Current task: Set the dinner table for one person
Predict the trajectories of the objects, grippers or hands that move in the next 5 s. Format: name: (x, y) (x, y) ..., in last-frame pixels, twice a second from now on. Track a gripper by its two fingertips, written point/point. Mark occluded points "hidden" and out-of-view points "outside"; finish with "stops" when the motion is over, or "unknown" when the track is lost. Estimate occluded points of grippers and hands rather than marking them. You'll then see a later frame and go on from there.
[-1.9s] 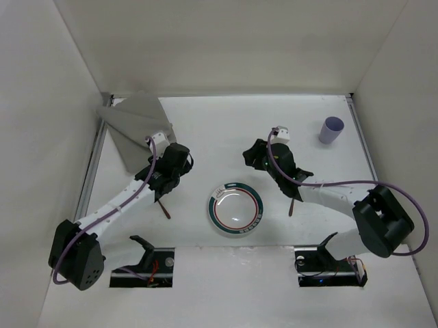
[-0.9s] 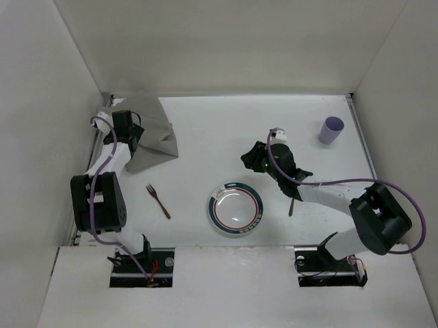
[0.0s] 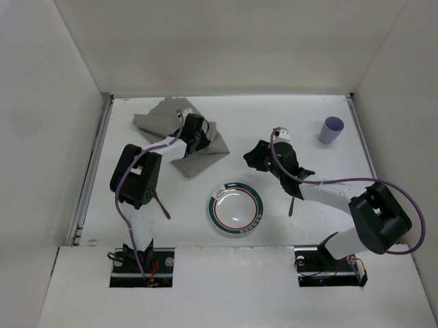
grey cloth placemat: (183, 136) (198, 137) (198, 137) (198, 137) (198, 137) (198, 137) (212, 134) (228, 137) (230, 140) stops
left gripper: (204, 141)/(208, 143) (204, 149)/(211, 152) (182, 160)/(190, 169) (178, 164)/(185, 172) (180, 166)/(187, 172) (182, 170)/(184, 174) (183, 171)/(184, 174) (181, 168)/(183, 171) (173, 169)/(174, 173) (183, 162)/(189, 170) (189, 164)/(196, 172)
right gripper: (244, 158)/(258, 143) (246, 158)/(260, 142) (226, 133)/(241, 118) (226, 134)/(238, 122) (224, 136)/(232, 128) (227, 137)/(229, 134) (258, 122)/(259, 118) (282, 154)/(283, 151) (287, 170)/(288, 167) (278, 169)/(279, 163) (271, 169)/(272, 161)

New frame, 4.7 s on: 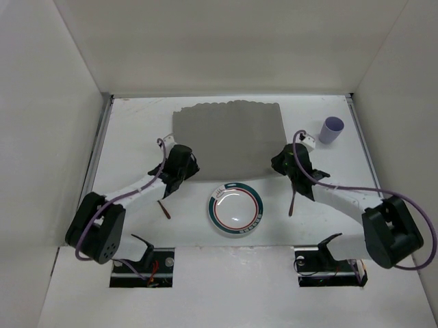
grey cloth placemat: (229, 141) (229, 142) (229, 143) (228, 145) (226, 147) (225, 150) (225, 154) stops
white plate with green and red rim: (235, 208) (235, 208) (235, 208) (235, 208) (235, 208) (235, 210) (235, 215) (235, 215) (234, 215) (228, 199) (222, 161)
left gripper: (192, 161)/(198, 169) (187, 166)/(194, 175) (182, 172)/(189, 180) (179, 176)/(185, 183) (177, 182)/(181, 187) (176, 188)/(178, 192) (173, 190)/(177, 195) (174, 184)/(180, 192) (182, 173)/(189, 182) (181, 162)/(187, 171) (177, 161)/(182, 169)
right gripper: (272, 167)/(273, 159) (270, 170)/(272, 162) (268, 172)/(270, 164) (266, 176)/(268, 169) (264, 181)/(265, 176) (261, 187)/(262, 184) (260, 196)/(260, 191) (260, 206)/(259, 198) (258, 217)/(260, 212) (252, 199)/(254, 196) (245, 162)/(247, 160)

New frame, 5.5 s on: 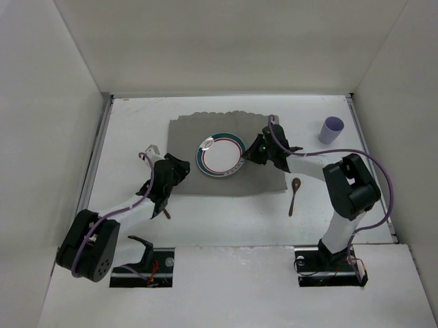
purple cup: (331, 130) (331, 130) (331, 130) (331, 130) (331, 129) (286, 109) (267, 121) stops
right gripper: (242, 158)/(244, 155) (244, 160)/(252, 146) (310, 137)/(311, 128) (335, 127)/(339, 129) (336, 127)/(340, 130) (294, 112)/(297, 114) (274, 117)/(277, 119) (272, 118)/(278, 122) (283, 131)/(290, 134) (291, 185)/(300, 189) (287, 195)/(299, 199)

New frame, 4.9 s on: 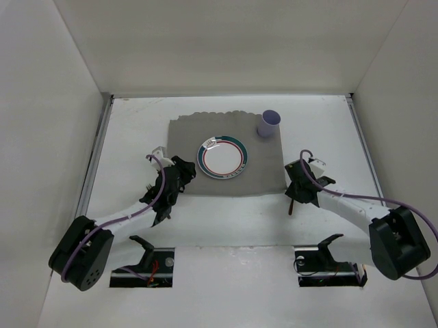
wooden spoon: (294, 196) (294, 196) (286, 186) (277, 174) (265, 167) stops
wooden fork: (158, 201) (158, 201) (158, 201) (158, 201) (158, 201) (158, 201) (158, 201) (158, 201) (159, 195) (160, 186) (162, 176)
left gripper: (191, 164)/(196, 174) (188, 161)/(193, 172) (188, 161)/(193, 172) (188, 161)/(193, 172) (188, 162)/(193, 173) (188, 163)/(193, 174) (175, 175)/(182, 182) (158, 195)/(165, 195) (156, 195)/(162, 193) (158, 186)/(163, 184) (160, 177)/(164, 176)
right gripper: (287, 194)/(299, 198) (289, 198)/(298, 201) (284, 189)/(288, 190) (274, 176)/(279, 177) (263, 168)/(267, 169) (257, 165)/(268, 166) (259, 166)/(266, 163) (262, 169)/(262, 160) stops

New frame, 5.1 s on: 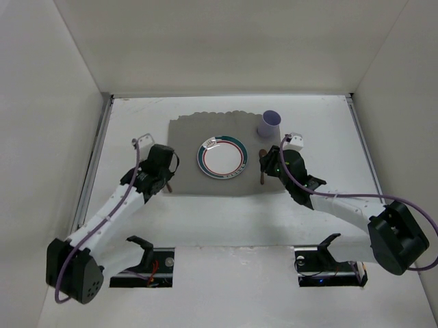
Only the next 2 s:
wooden fork: (162, 174) (179, 162) (185, 158) stops
left gripper: (161, 175)/(164, 174) (177, 161)/(181, 160) (183, 156)/(189, 156) (181, 155)/(191, 156) (157, 164)/(167, 166)
right gripper: (262, 170)/(261, 159) (262, 170)/(261, 159) (263, 170)/(262, 159) (265, 171)/(264, 159) (282, 169)/(281, 155)

